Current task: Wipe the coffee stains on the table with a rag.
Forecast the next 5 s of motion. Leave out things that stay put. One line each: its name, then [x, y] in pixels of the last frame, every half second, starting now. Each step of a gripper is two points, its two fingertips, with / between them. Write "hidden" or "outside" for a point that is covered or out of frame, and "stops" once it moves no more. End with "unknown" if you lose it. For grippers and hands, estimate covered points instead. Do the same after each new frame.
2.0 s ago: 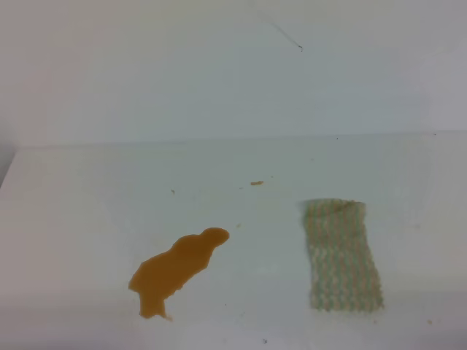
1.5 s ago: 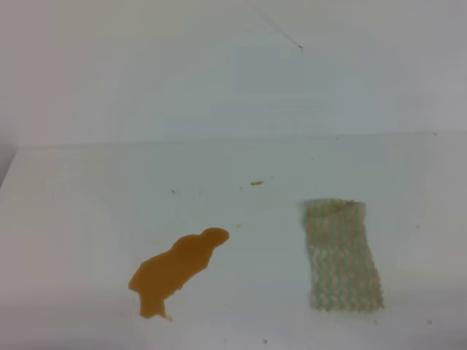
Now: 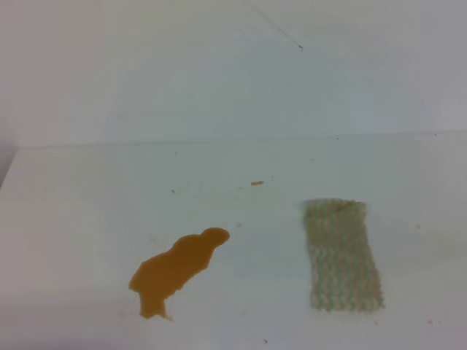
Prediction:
green patterned rag: [342, 256] [342, 256] [342, 256] [342, 256] [342, 256] [341, 256] [323, 246] [280, 226] [226, 223] [194, 251] [175, 268]
robot's right gripper: outside outside outside [435, 176]/[438, 174] [347, 224]/[371, 187] [330, 259]/[354, 221] [329, 250]/[337, 239] [276, 196]/[277, 196] [223, 222]/[224, 221] [189, 260]/[190, 260] [164, 278]/[165, 277]

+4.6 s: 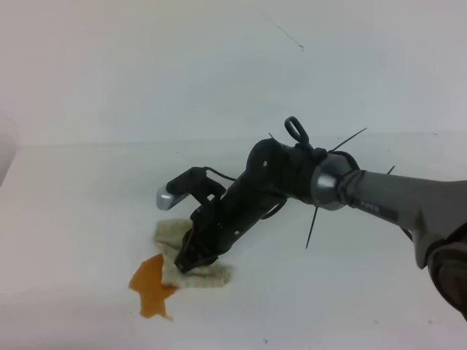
green patterned rag: [188, 257] [171, 271] [163, 275] [154, 279] [146, 282] [189, 257] [233, 232] [341, 235] [359, 267] [358, 282] [358, 282]
robot's right gripper: [182, 266]/[183, 265] [162, 281]/[162, 280] [149, 295]/[150, 294] [138, 317]/[139, 316] [145, 290]/[145, 289] [184, 248]/[185, 247] [227, 208]/[227, 206] [339, 209]/[340, 208] [361, 261]/[367, 255] [344, 240]/[378, 210] [460, 148]/outside

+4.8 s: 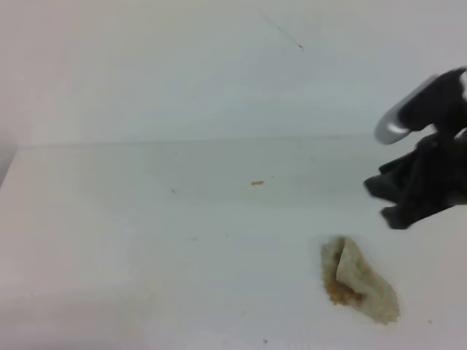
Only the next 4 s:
robot's right gripper: [383, 178]/[406, 157] outside outside outside outside outside stops

